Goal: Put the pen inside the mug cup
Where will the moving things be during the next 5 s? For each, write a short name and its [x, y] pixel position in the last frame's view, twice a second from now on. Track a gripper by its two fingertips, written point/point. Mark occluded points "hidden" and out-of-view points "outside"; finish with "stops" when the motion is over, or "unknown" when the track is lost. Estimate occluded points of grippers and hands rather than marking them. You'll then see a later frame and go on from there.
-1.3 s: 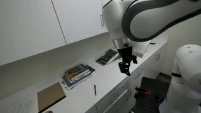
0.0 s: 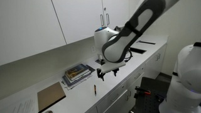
orange and black pen: [95, 90] [95, 90] [95, 90] [95, 90] [95, 90] [95, 90] [93, 89] [91, 89] [89, 89] [86, 89] [83, 89]
gripper: [114, 76]/[103, 80] [105, 77]/[96, 80] [102, 78]/[93, 82] [102, 80]/[93, 83] [100, 84]/[92, 87] [98, 87]/[91, 89] [94, 87]/[92, 88] [90, 86]/[89, 87] [87, 86]/[85, 87] [83, 86]/[83, 88] [78, 88]/[78, 90]

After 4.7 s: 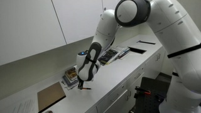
orange and black pen: [84, 89] [82, 89] [77, 92] [69, 96] [60, 101] [53, 103] [44, 106] [40, 110] hidden hidden hidden
gripper: [82, 87]/[81, 89] [77, 88]/[77, 90] [77, 89]/[77, 91] [64, 94]/[64, 96] [56, 100]/[56, 102] [49, 101]/[50, 102] [42, 104]/[42, 106] [36, 107]/[36, 109] [35, 112]/outside outside [37, 109]/outside

